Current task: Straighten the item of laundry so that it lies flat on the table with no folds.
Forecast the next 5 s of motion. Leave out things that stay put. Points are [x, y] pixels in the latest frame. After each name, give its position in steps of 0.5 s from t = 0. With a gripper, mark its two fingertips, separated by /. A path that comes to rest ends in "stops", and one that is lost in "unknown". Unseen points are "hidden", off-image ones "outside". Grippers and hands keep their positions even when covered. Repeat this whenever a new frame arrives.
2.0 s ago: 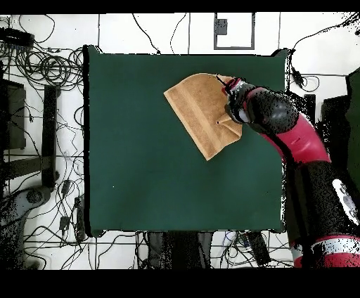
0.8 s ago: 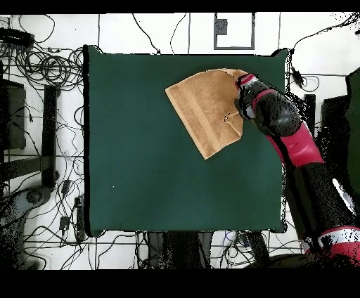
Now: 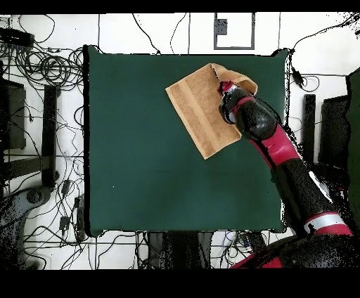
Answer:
tan towel: [211, 105] [210, 105] [210, 105] [210, 98] [211, 93] stops
gripper: [234, 83]/[234, 83] [221, 82]/[221, 82] [220, 73]/[220, 73] [228, 53]/[228, 53] [234, 38]/[234, 38] [238, 37]/[238, 37] [242, 37]/[242, 37] [242, 36]/[242, 36] [239, 33]/[246, 39] [241, 32]/[249, 38] [242, 39]/[251, 44]

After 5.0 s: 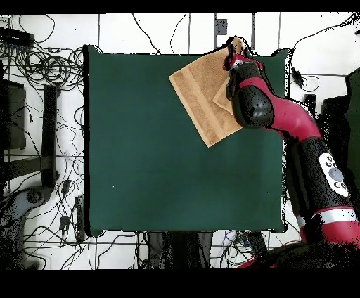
gripper: [239, 43]/[249, 48] [229, 53]/[240, 57] [231, 58]/[243, 62] [237, 69]/[249, 72] [242, 72]/[254, 76] [253, 73]/[264, 77] [252, 78]/[263, 82] [242, 80]/[253, 83] [222, 101]/[233, 103] [217, 110]/[223, 111] [219, 112]/[219, 112]

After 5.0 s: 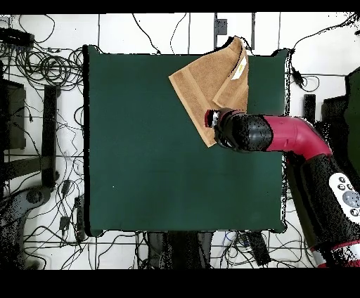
tan towel: [213, 92] [213, 92] [213, 92] [213, 92] [213, 92] [213, 92] [213, 92] [213, 92] [213, 92] [213, 92] [212, 102]
gripper: [219, 113]/[219, 113] [214, 116]/[214, 116] [207, 116]/[207, 116] [209, 119]/[209, 119] [206, 122]/[206, 122] [206, 126]/[206, 126] [206, 125]/[206, 125] [207, 124]/[207, 124] [207, 124]/[207, 124] [207, 125]/[207, 125] [208, 137]/[208, 137]

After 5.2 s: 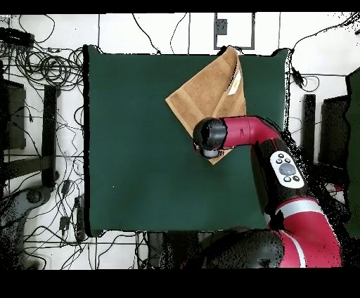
tan towel: [211, 107] [210, 113] [210, 114] [210, 116] [209, 122] stops
gripper: [208, 146]/[208, 146] [208, 161]/[208, 161] [208, 161]/[208, 161] [207, 163]/[207, 163] [202, 179]/[202, 179] [197, 196]/[197, 196] [203, 174]/[203, 174] [207, 149]/[207, 149] [212, 127]/[212, 127] [215, 120]/[215, 120] [213, 124]/[224, 123]

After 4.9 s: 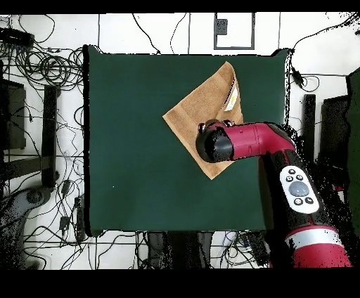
gripper: [213, 124]/[224, 123] [215, 127]/[226, 126] [217, 128]/[228, 128] [216, 131]/[227, 130] [218, 132]/[229, 132] [217, 132]/[228, 132] [220, 133]/[231, 133] [221, 135]/[231, 135] [221, 133]/[231, 134] [221, 133]/[231, 134] [225, 133]/[225, 133]

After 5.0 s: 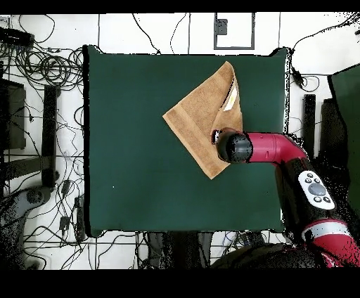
tan towel: [209, 122] [209, 122] [209, 122] [211, 121] [212, 120] [212, 119] [212, 119] [213, 119] [217, 118] stops
gripper: [223, 133]/[227, 134] [225, 133]/[225, 133] [228, 133]/[228, 133] [238, 132]/[238, 132] [241, 128]/[241, 128] [241, 128]/[241, 128] [235, 131]/[235, 131] [250, 129]/[250, 129] [264, 126]/[264, 126] stops

